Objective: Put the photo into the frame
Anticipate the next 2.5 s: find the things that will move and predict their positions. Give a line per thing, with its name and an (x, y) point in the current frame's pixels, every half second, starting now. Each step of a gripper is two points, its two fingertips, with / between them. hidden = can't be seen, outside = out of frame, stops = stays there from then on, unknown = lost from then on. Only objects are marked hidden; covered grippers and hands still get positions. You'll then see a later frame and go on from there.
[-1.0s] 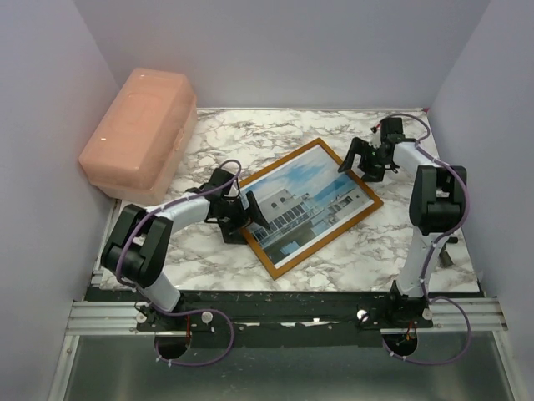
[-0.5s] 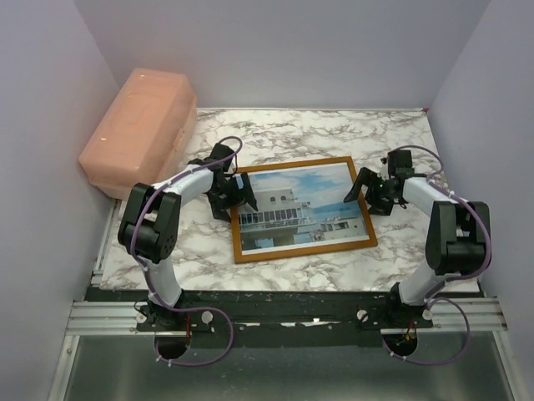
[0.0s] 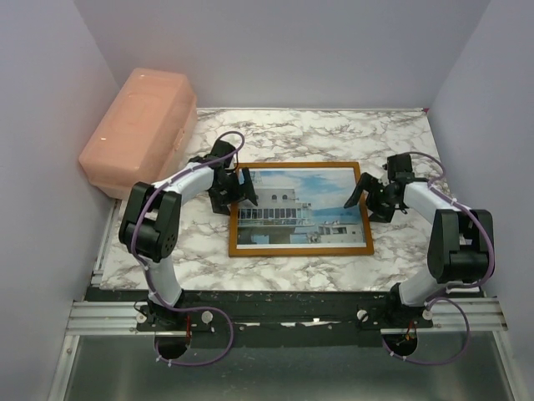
robot's left gripper: (232, 213)/(257, 203) (220, 181)/(248, 174) (184, 188)/(214, 187) (168, 201)/(198, 197) (160, 185)/(191, 183) (159, 182)/(190, 179)
robot's right gripper: (345, 205)/(367, 218) (351, 176)/(374, 187) (367, 170)/(392, 175) (374, 200)/(400, 208) (368, 187)/(394, 193) (363, 181)/(389, 184)

